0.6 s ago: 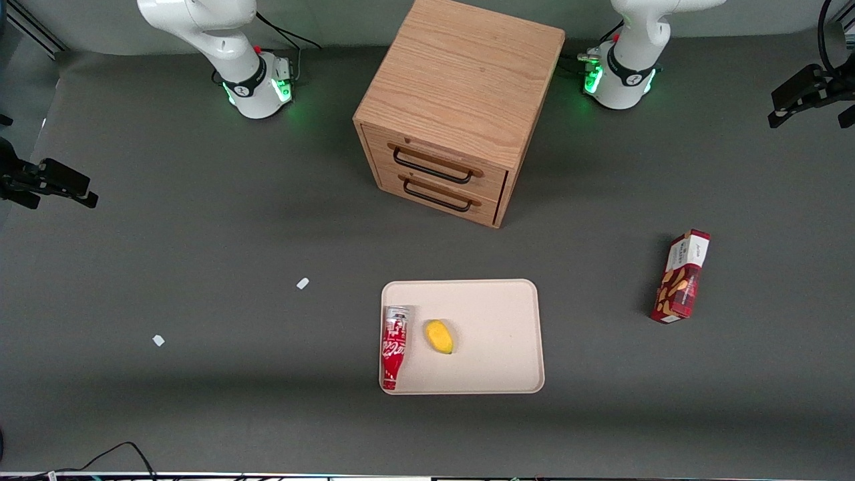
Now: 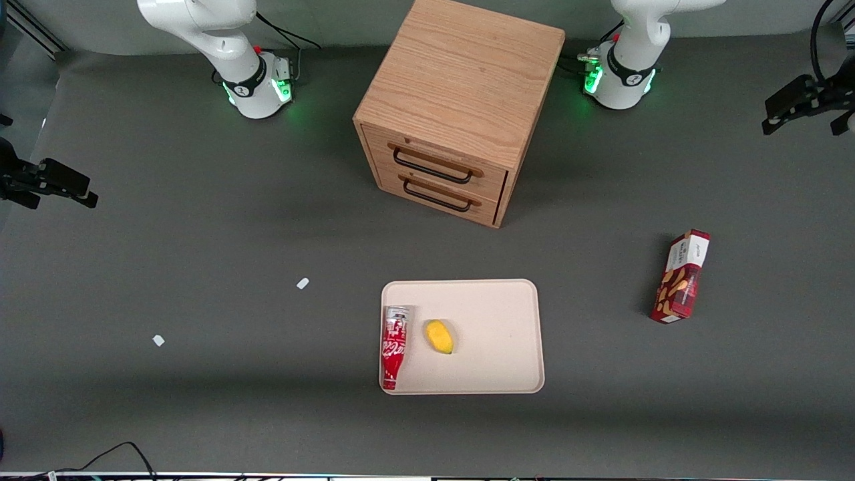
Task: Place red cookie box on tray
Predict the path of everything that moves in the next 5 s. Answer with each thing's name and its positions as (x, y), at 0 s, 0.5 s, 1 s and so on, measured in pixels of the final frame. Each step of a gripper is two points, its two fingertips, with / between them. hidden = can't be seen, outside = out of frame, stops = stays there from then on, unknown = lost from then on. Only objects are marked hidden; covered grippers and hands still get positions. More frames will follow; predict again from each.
red cookie box: (680, 277) (680, 277) (680, 277) (680, 277) (680, 277) (682, 279) (655, 289) (608, 301) (562, 314) (531, 321) (528, 324)
gripper: (765, 132)/(829, 133) (730, 206)/(784, 216) (697, 261)/(742, 273) (677, 270)/(717, 285) (671, 270)/(702, 283) (680, 277)/(686, 279) (702, 279)/(707, 281) (662, 267)/(668, 268) (559, 311)/(565, 312) (526, 322)/(531, 322) (526, 323)/(530, 323)

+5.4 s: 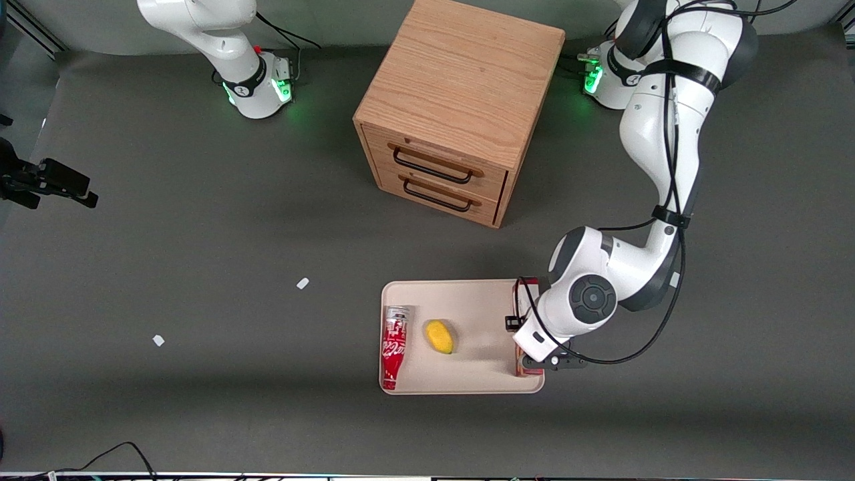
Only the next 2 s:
gripper: (516, 328)/(536, 328) (506, 330)/(544, 330) (535, 327)/(578, 324) (654, 271)/(703, 264) (725, 191)/(782, 186)

